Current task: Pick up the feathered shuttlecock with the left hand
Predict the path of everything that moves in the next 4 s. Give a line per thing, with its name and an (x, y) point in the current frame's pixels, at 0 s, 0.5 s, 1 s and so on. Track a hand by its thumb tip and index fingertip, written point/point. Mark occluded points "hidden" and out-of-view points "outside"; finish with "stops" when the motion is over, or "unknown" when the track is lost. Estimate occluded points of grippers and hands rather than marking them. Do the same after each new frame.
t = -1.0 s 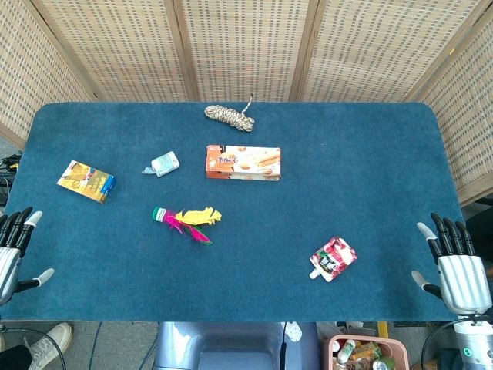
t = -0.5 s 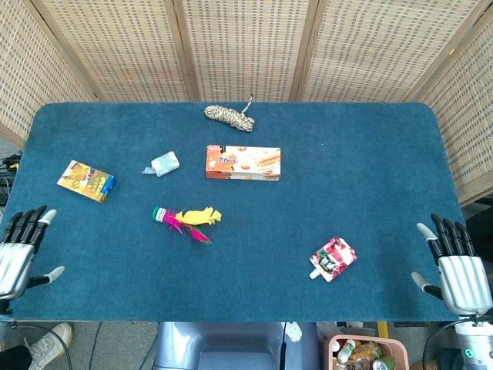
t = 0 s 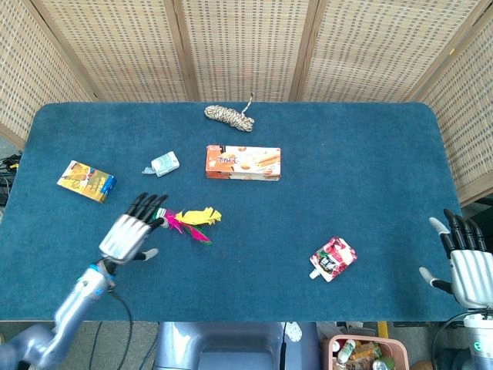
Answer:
colorful feathered shuttlecock: (187, 220) (187, 220) (187, 220) (187, 220) (185, 216) (179, 210) (175, 210) (170, 223) (168, 233)
left robot hand: (157, 251)/(166, 225) (190, 241)/(196, 226) (199, 241)/(203, 232) (200, 238)/(203, 232) (196, 231)/(197, 226) (186, 220)/(185, 216) (174, 216)/(173, 209) (153, 225)/(153, 200) (111, 236)/(98, 173)
right robot hand: (421, 268)/(431, 218) (428, 266)/(440, 216) (428, 264)/(442, 214) (429, 264)/(443, 214) (430, 264)/(444, 214) (429, 265)/(443, 214) stops

